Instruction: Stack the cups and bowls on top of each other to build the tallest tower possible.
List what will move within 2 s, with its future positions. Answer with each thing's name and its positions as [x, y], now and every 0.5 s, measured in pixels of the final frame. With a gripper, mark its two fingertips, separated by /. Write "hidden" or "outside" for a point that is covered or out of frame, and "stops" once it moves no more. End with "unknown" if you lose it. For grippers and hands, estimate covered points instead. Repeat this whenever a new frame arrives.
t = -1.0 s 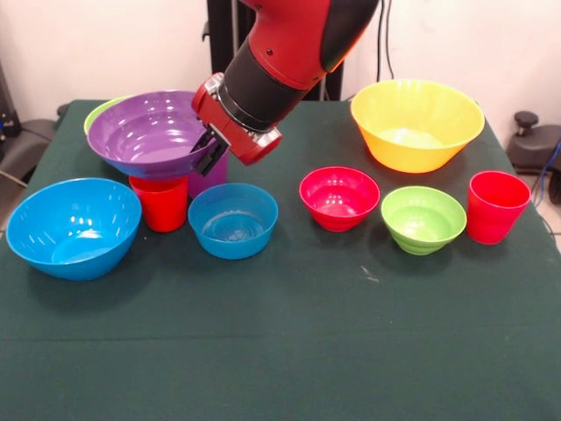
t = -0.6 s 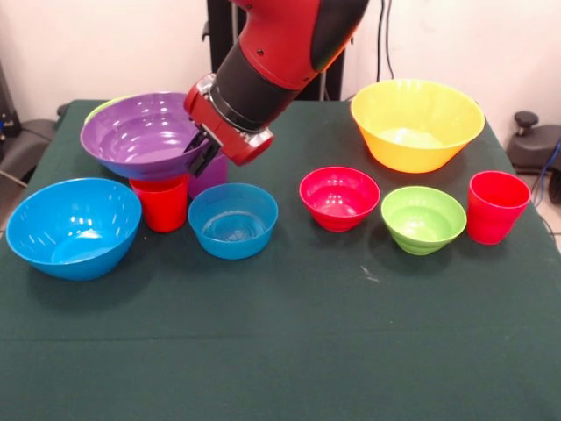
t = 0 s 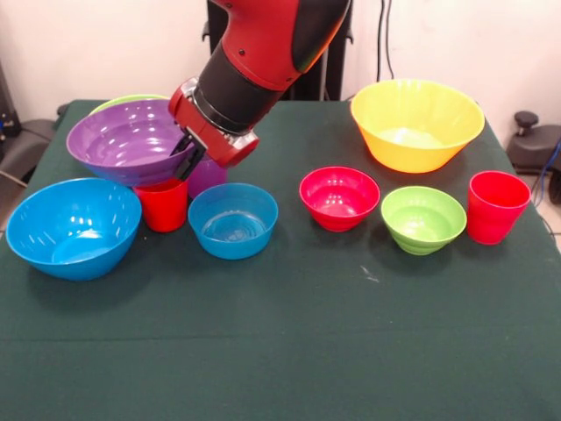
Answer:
purple bowl: [132, 142] [133, 141] [141, 138] [144, 136] [147, 135]
gripper: [175, 175]/[175, 175] [175, 174]/[175, 174] [183, 171]/[183, 171] [191, 170]/[191, 170] [196, 168]/[196, 168]

